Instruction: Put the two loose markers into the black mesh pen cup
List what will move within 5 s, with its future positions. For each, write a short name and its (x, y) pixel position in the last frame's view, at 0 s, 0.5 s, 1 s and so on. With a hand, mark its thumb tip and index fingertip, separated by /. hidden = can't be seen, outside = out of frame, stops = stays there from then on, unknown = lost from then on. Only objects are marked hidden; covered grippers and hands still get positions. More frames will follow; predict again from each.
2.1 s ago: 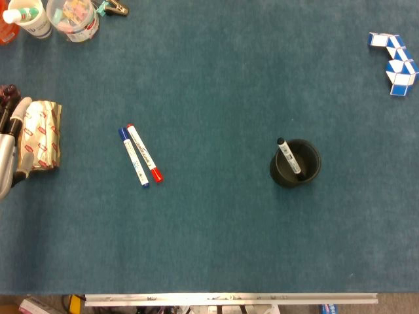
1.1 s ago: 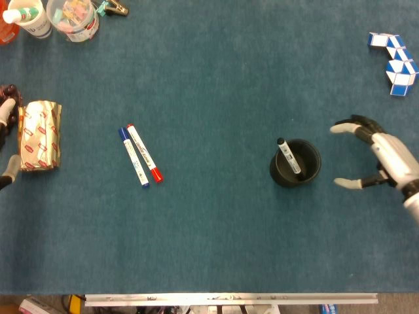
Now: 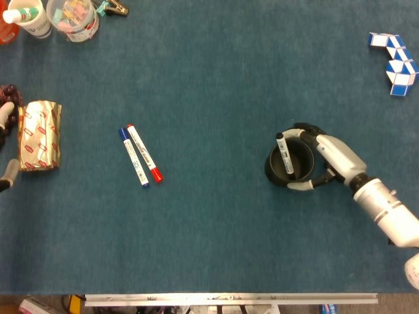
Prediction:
black mesh pen cup: (289, 162) (280, 158) (281, 138) (295, 107) (306, 101) (315, 101) (321, 100) (325, 99) (328, 98) (331, 97) (334, 95)
black-capped marker: (285, 156) (276, 151) (279, 130) (295, 98) (307, 92) (314, 92) (320, 91) (325, 90) (328, 89) (331, 87) (335, 86)
left robot hand: (16, 160)/(12, 103) (14, 163)/(10, 105) (28, 155)/(33, 101) (66, 147)/(88, 103) (101, 156)/(126, 132) (123, 177)/(138, 167) (132, 181)/(146, 173) (136, 184)/(148, 176) (139, 185)/(150, 178) (141, 184)/(150, 179) (144, 183)/(151, 179)
right robot hand: (288, 185)/(280, 137) (275, 180)/(270, 135) (275, 162)/(268, 117) (287, 134)/(280, 84) (297, 129)/(292, 78) (306, 128)/(301, 78) (311, 127)/(308, 76) (315, 126)/(313, 75) (318, 125)/(316, 74) (320, 123)/(319, 72) (323, 122)/(323, 71)

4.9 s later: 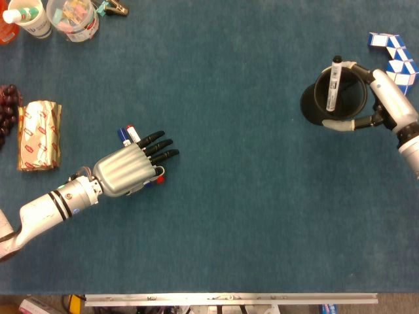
black mesh pen cup: (334, 96) (336, 94) (323, 99) (286, 108) (259, 113) (226, 113) (196, 112) (174, 113) (174, 114) (207, 113) (245, 106)
black-capped marker: (334, 86) (337, 84) (323, 90) (285, 99) (255, 107) (219, 107) (189, 107) (166, 107) (173, 106) (207, 100) (245, 91)
blue-capped marker: (134, 158) (135, 156) (136, 150) (137, 124) (131, 106) (137, 104) (155, 112) (173, 121) (186, 121) (218, 115) (256, 108)
left robot hand: (144, 184)/(151, 179) (145, 181)/(151, 177) (145, 175)/(151, 169) (149, 145)/(153, 135) (144, 123)/(145, 112) (148, 116)/(149, 105) (163, 122)/(163, 109) (179, 128)/(179, 115) (180, 131)/(194, 93) (150, 123)/(166, 71) (125, 132)/(141, 90)
right robot hand: (323, 122)/(322, 71) (325, 120)/(325, 69) (312, 126)/(310, 75) (278, 135)/(272, 86) (253, 139)/(243, 92) (221, 137)/(212, 90) (192, 137)/(185, 89) (170, 139)/(168, 89) (171, 140)/(169, 90) (202, 138)/(198, 88) (238, 133)/(231, 81)

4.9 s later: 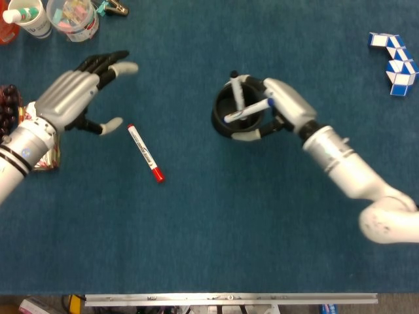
black mesh pen cup: (238, 110) (263, 97) (273, 95) (278, 92) (281, 90) (283, 88) (285, 86) (280, 88) (267, 108) (242, 125) (217, 130)
black-capped marker: (238, 95) (263, 82) (271, 82) (274, 80) (278, 77) (279, 74) (281, 73) (278, 75) (263, 96) (236, 114) (211, 120)
blue-capped marker: (249, 111) (278, 100) (288, 100) (293, 98) (296, 96) (298, 94) (300, 92) (295, 94) (281, 113) (254, 128) (228, 133)
red-capped marker: (145, 153) (145, 153) (145, 153) (145, 153) (145, 153) (145, 153) (144, 153) (145, 148) (138, 125) (141, 117) (149, 115)
left robot hand: (122, 119)/(137, 68) (134, 166)/(150, 149) (147, 175)/(162, 166) (150, 177)/(162, 171) (152, 178)/(164, 173) (154, 179)/(163, 174) (154, 179)/(161, 175) (159, 171)/(164, 164) (152, 143)/(156, 134) (154, 130)/(156, 119) (160, 123)/(160, 112)
right robot hand: (232, 135)/(226, 84) (257, 126)/(247, 73) (266, 124)/(257, 71) (271, 121)/(263, 68) (273, 118)/(266, 66) (275, 116)/(268, 64) (275, 115)/(270, 63) (272, 116)/(266, 65) (261, 135)/(252, 86) (238, 150)/(228, 100) (214, 154)/(205, 105)

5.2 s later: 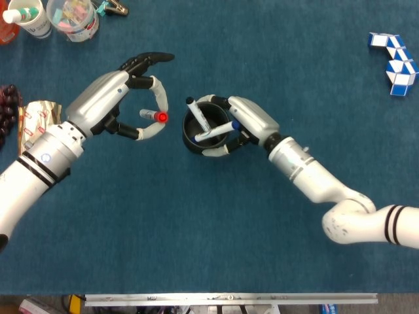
black mesh pen cup: (206, 128) (192, 125) (177, 124) (172, 124) (190, 126) (216, 131) (236, 138) (240, 143) stops
black-capped marker: (200, 118) (186, 114) (172, 111) (171, 109) (187, 113) (209, 121) (229, 128) (234, 133) stops
blue-capped marker: (217, 132) (201, 128) (188, 126) (186, 121) (203, 119) (227, 124) (246, 131) (250, 136) stops
red-capped marker: (153, 116) (159, 114) (168, 121) (175, 127) (194, 132) (219, 137) (238, 144) (243, 148) stops
left robot hand: (164, 123)/(164, 111) (168, 120)/(168, 108) (176, 126)/(177, 113) (181, 129)/(191, 96) (172, 124)/(185, 65) (164, 125)/(176, 60) (162, 133)/(175, 70) (162, 137)/(174, 76) (162, 138)/(175, 77) (162, 136)/(174, 76) (157, 134)/(169, 72)
right robot hand: (202, 152)/(195, 103) (188, 148)/(183, 100) (173, 148)/(169, 99) (168, 148)/(164, 98) (187, 150)/(181, 100) (213, 155)/(207, 106) (232, 161)/(226, 114) (238, 166)/(230, 119) (241, 168)/(226, 117) (246, 168)/(232, 107) (267, 168)/(253, 102)

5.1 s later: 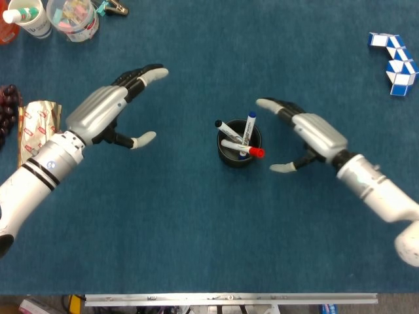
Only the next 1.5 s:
left robot hand: (156, 133)/(168, 72) (125, 124)/(133, 65) (77, 126)/(79, 70) (44, 142)/(42, 88)
right robot hand: (270, 167)/(257, 102) (322, 147)/(315, 90) (368, 122)/(360, 91) outside

